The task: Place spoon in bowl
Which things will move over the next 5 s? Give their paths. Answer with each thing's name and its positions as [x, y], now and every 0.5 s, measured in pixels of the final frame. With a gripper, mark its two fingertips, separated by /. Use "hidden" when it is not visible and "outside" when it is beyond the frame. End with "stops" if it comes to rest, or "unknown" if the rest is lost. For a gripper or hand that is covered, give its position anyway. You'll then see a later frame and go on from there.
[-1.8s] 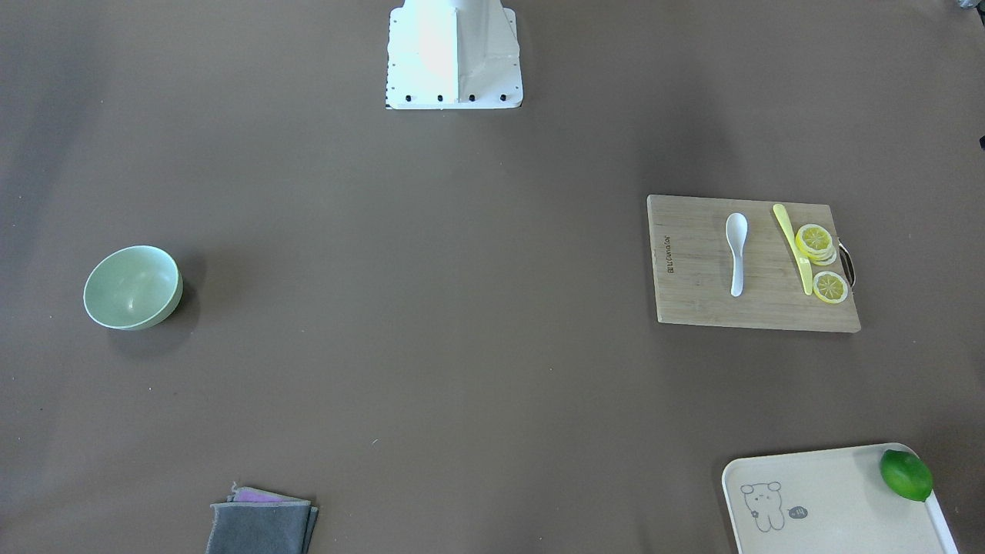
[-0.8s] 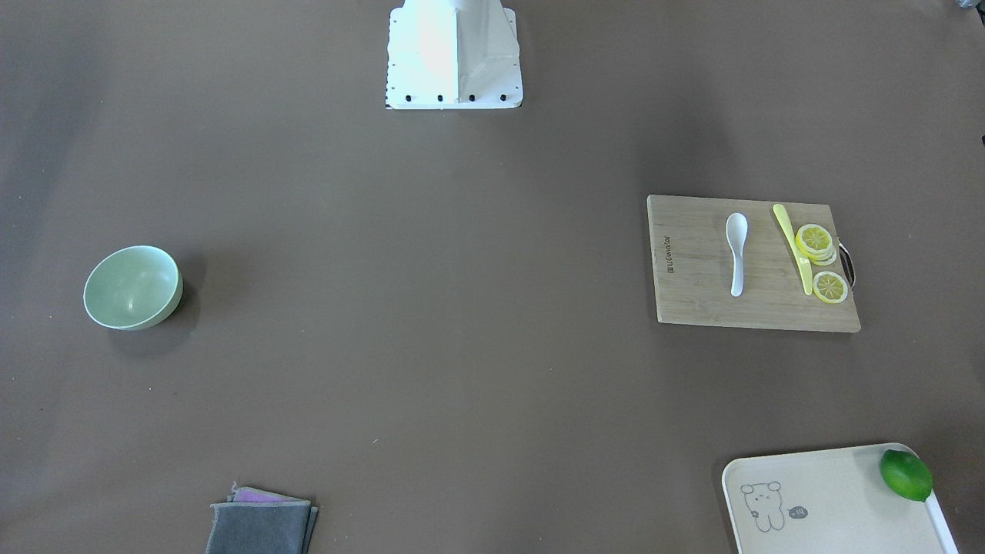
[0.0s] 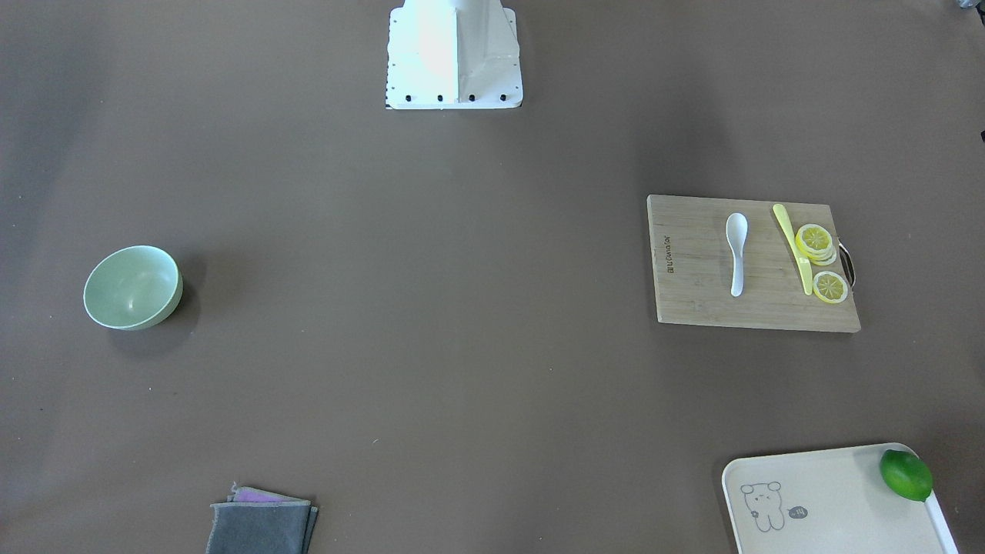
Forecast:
light green bowl: [134, 288] [134, 288] [134, 288] [134, 288] [134, 288] [134, 288] [134, 288] [138, 286] [145, 282] [246, 251] [335, 224]
robot's left gripper: outside/[983, 140] outside/[983, 137] outside/[983, 139] outside outside/[983, 142] outside/[983, 142] outside outside outside/[980, 143] [983, 185]/[927, 173] [848, 230]/[796, 218]
robot's right gripper: outside outside outside outside outside [66, 285]/[7, 289] [102, 291]/[51, 295] [112, 289]/[76, 293] [107, 288]/[105, 288] [200, 259]/[198, 259] [334, 214]/[332, 214]

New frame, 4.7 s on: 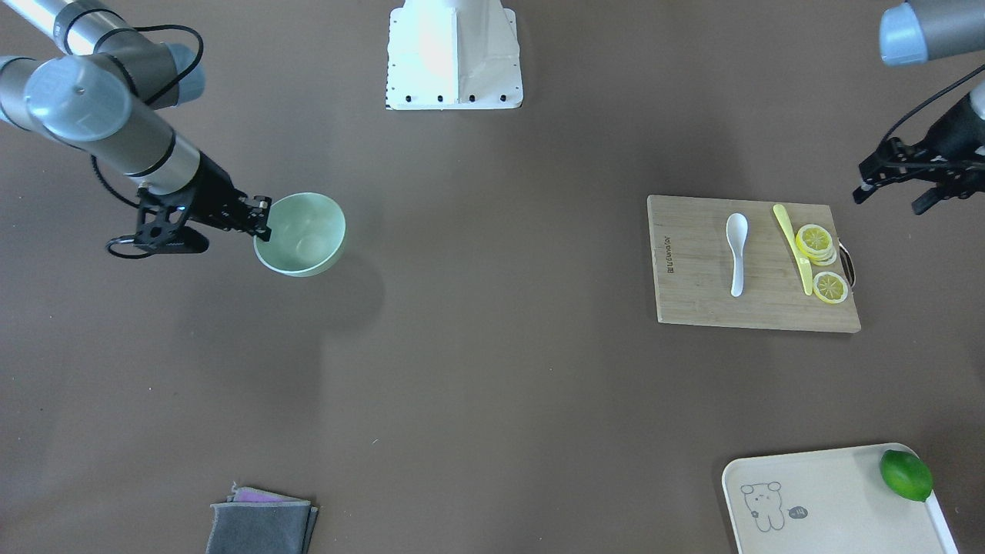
light green bowl: [300, 234] [368, 215] [435, 197] [448, 196] stops
white spoon: [737, 249] [737, 249] [737, 249] [738, 250] [740, 250] [716, 248] [651, 241] [551, 216] [463, 199] [451, 218] [451, 218]
robot's left gripper: [916, 209]/[860, 199] [809, 246]/[760, 233] [770, 266]/[728, 254] [755, 272]/[723, 262] [752, 272]/[729, 265] [743, 270]/[734, 267] [655, 253]/[646, 251] [518, 217]/[509, 214] [466, 204]/[458, 201] [490, 225]/[447, 210] [646, 252]/[592, 234]
robot's right gripper: [268, 236]/[265, 236] [374, 203]/[373, 203] [411, 197]/[409, 197] [423, 196]/[411, 197] [428, 189]/[380, 192] [392, 186]/[343, 189] [265, 208]/[215, 210] [100, 217]/[47, 222] [37, 211]/outside [8, 204]/outside outside

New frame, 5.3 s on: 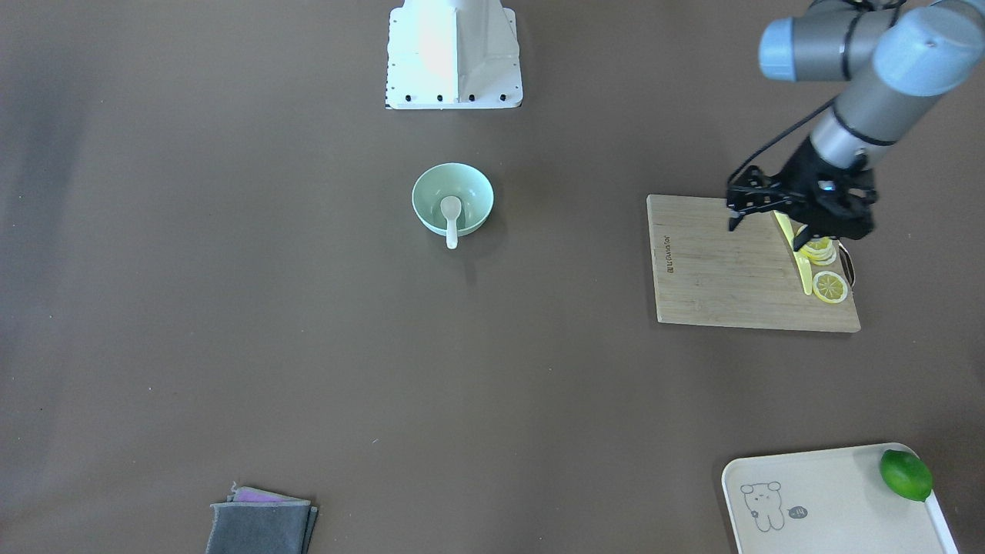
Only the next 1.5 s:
robot's left gripper: [792, 247]/[733, 228] outside/[959, 170] outside/[976, 150] outside/[977, 152]

